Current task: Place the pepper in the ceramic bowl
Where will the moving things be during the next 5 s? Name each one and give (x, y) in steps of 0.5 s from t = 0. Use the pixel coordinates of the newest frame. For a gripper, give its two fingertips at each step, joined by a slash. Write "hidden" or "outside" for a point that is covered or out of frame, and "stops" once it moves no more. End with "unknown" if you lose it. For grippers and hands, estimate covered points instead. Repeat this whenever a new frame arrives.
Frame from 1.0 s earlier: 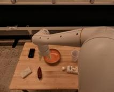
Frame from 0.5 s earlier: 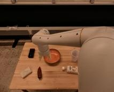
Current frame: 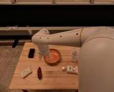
dark red pepper: (40, 73) (40, 73) (40, 73) (40, 73) (40, 73) (40, 73) (40, 73) (40, 73) (40, 73) (38, 74) (36, 72)
robot's right gripper: (40, 61)/(51, 60) (40, 61)/(51, 60) (40, 61)/(51, 60) (40, 61)/(51, 60) (40, 61)/(51, 60) (36, 65)/(47, 62) (32, 73)/(43, 69) (32, 77)/(43, 72) (34, 78)/(44, 74) (37, 77)/(41, 76) (36, 75)/(36, 74)

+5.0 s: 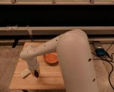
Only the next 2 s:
dark red pepper: (36, 72) (38, 63) (43, 54) (47, 50) (48, 52)
robot's right gripper: (36, 75)/(36, 74) (36, 66)/(37, 65) (41, 55)/(43, 54) (42, 53)/(51, 50) (42, 56)/(53, 52)

